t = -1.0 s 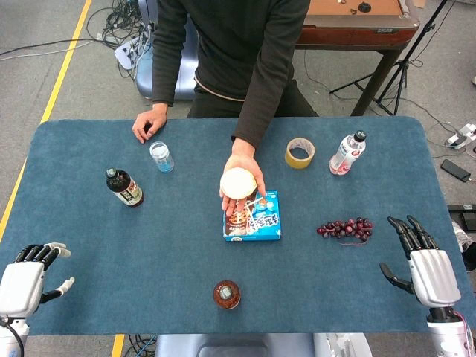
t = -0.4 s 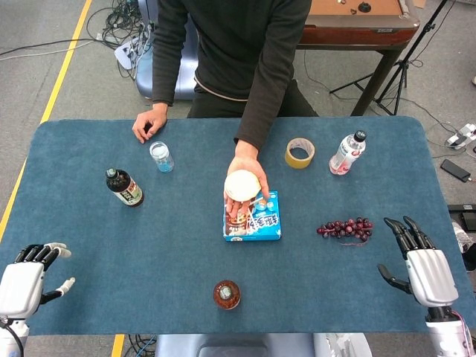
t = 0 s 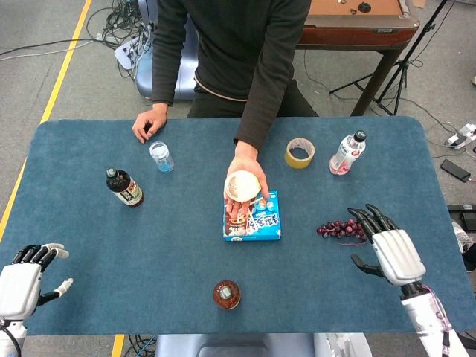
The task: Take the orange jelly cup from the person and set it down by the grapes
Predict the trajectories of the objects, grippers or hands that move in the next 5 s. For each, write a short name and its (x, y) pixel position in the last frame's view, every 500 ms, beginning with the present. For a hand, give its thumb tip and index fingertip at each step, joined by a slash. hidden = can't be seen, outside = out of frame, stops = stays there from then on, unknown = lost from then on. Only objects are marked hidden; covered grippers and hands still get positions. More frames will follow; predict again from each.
orange jelly cup: (242, 186) (242, 185) (242, 185) (239, 186) (238, 187) (237, 189) (244, 187) (279, 192) (298, 201) (300, 208) (302, 210)
left robot hand: (71, 280)/(68, 254) (70, 281)/(66, 255) (69, 283)/(65, 257) (67, 283)/(62, 257) (64, 283)/(60, 258) (63, 284)/(58, 259) (62, 284)/(57, 259) (64, 284)/(60, 259) stops
right robot hand: (353, 256)/(349, 209) (302, 229)/(288, 184) (263, 213)/(245, 171) (248, 209)/(231, 168) (236, 205)/(220, 167) (231, 202)/(220, 175) (239, 201)/(229, 174) (274, 209)/(264, 179) (294, 216)/(284, 188) (297, 222)/(287, 196) (298, 224)/(287, 195)

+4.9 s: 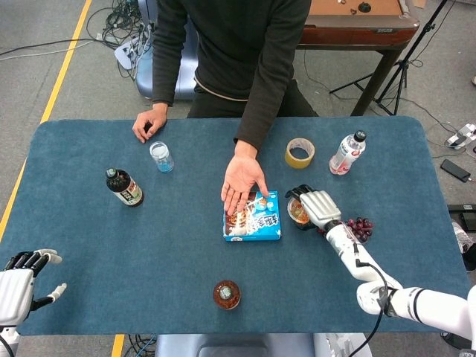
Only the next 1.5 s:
orange jelly cup: (300, 210) (307, 209) (312, 211) (313, 212)
right robot hand: (297, 225)/(286, 196) (302, 220)/(291, 188) (308, 224)/(297, 184) (347, 233)/(343, 187)

